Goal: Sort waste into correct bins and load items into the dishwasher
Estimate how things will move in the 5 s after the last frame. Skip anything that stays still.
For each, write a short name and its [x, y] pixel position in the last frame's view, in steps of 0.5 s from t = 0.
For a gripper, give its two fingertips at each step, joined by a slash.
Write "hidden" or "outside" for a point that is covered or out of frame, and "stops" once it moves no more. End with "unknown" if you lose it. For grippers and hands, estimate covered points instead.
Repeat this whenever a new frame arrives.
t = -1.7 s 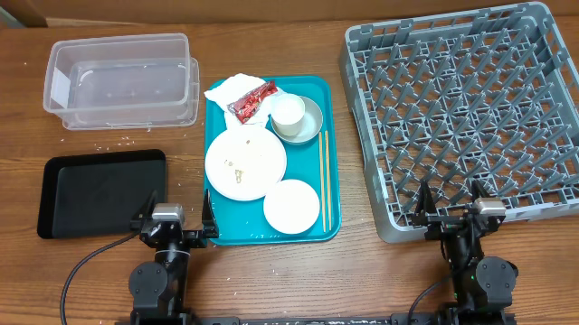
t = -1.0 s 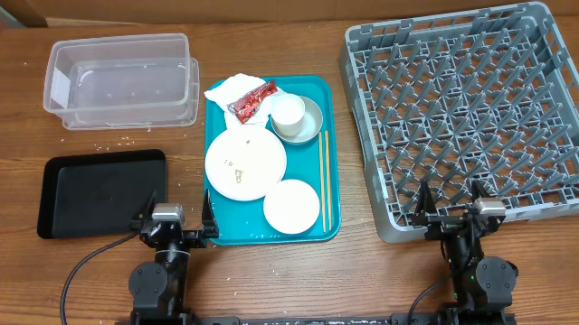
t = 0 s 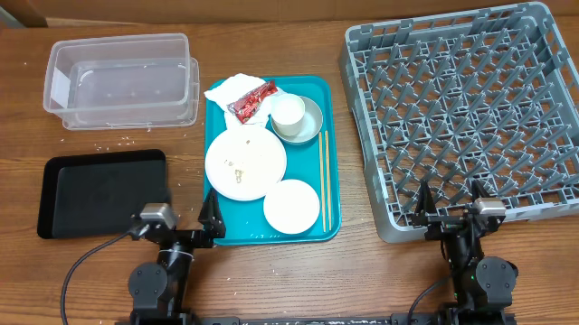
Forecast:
red snack wrapper: [252, 101] [252, 101] [252, 101] [252, 101] [253, 101] [253, 102] [253, 102] [253, 95] [252, 76] [220, 64] [142, 60]
robot's left gripper: [172, 191]/[212, 189] [182, 176]/[213, 187] [164, 93]/[217, 93] [210, 56]/[257, 67] [226, 79]/[255, 88] [242, 98]/[264, 107] [239, 99]/[256, 106] [240, 104]/[256, 111] [246, 96]/[247, 96] [229, 53]/[229, 53] [132, 49]/[132, 48]

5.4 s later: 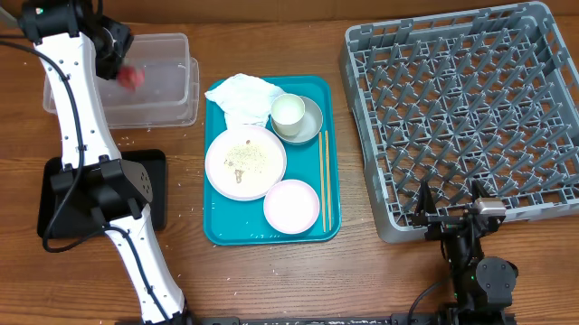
red snack wrapper: [129, 78] [135, 92] [135, 92] [135, 92] [135, 92] [135, 92] [135, 92] hidden hidden hidden hidden
crumpled white napkin: [244, 100] [244, 100] [244, 100] [244, 100] [249, 103] [203, 34] [151, 63] [132, 78] [135, 84] [138, 88] [138, 88]
robot's left gripper: [117, 71]/[128, 45] [147, 48]/[169, 20] [237, 68]/[265, 67] [234, 100]/[256, 100] [245, 110]/[245, 110] [183, 30]/[183, 30] [115, 63]/[115, 63] [111, 77]/[123, 56] [73, 65]/[103, 31] [35, 82]/[85, 37] outside/[28, 49]

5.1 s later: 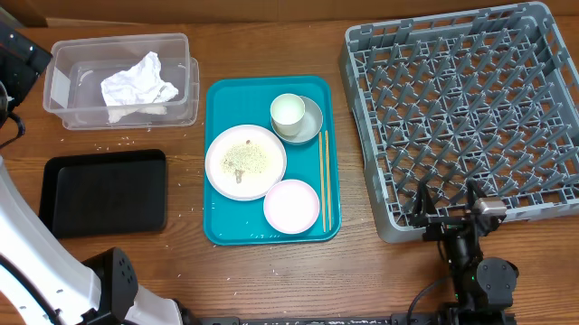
pale pink bowl: [291, 207] [291, 207] [291, 207] [291, 207] [291, 207] [291, 207] [291, 207] [291, 207] [292, 208] [326, 131] [424, 61]
robot's right gripper: [421, 182]/[466, 180] [448, 192]/[452, 171] [485, 155]/[512, 134] [342, 138]/[382, 119] [255, 221]/[294, 193] [257, 216]/[281, 203] [261, 220]/[283, 209] [255, 232]/[270, 223] [273, 226]/[273, 226] [299, 119]/[299, 119] [426, 43]/[426, 43]

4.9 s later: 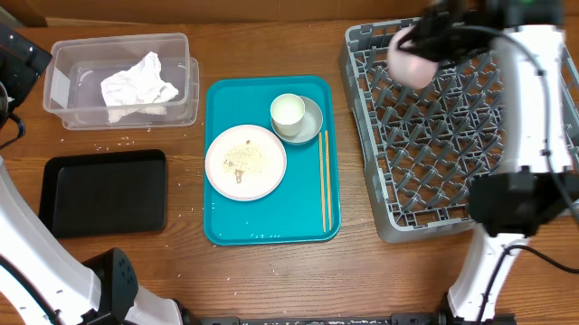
pale pink bowl: [413, 59] [454, 68] [459, 83] [467, 98] [469, 112] stops
white cup: [288, 114] [288, 114] [288, 114] [288, 114] [288, 114] [288, 114] [288, 114] [288, 114] [356, 57] [398, 38] [425, 29]
robot's right gripper: [402, 48]/[402, 48] [459, 53]/[459, 53] [466, 69]/[466, 72] [511, 98]/[512, 104] [476, 74]/[489, 87] [319, 75]/[354, 75] [255, 117]/[284, 106] [272, 122]/[278, 119] [279, 98]/[279, 98] [438, 29]/[438, 29] [431, 10]/[431, 10]

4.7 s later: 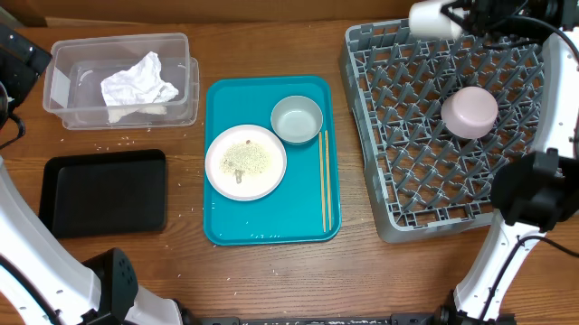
white cup: [434, 21] [417, 36] [425, 42] [435, 35] [436, 36] [439, 45] [441, 54] [441, 59] stops
robot's right gripper: [440, 8]/[440, 8] [424, 25]/[424, 25] [430, 29]/[430, 30] [458, 23]/[458, 24] [441, 32]/[441, 34] [463, 39]/[461, 45] [506, 13]/[509, 24] [421, 37]/[422, 38] [436, 35]/[436, 35] [436, 44]/[436, 45] [472, 50]/[472, 50]

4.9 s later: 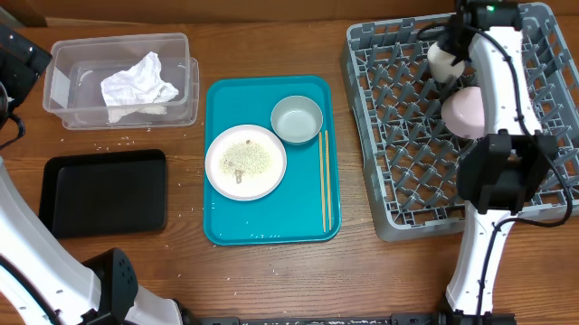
robot's right gripper: [465, 49]/[466, 49] [449, 52]/[449, 52] [441, 46]/[441, 46] [463, 50]/[464, 50] [444, 28]/[445, 28] [441, 43]/[443, 44] [444, 50]/[445, 51] [466, 58]/[468, 58] [446, 15]/[458, 22] [280, 66]/[312, 63] [264, 115]/[288, 113]

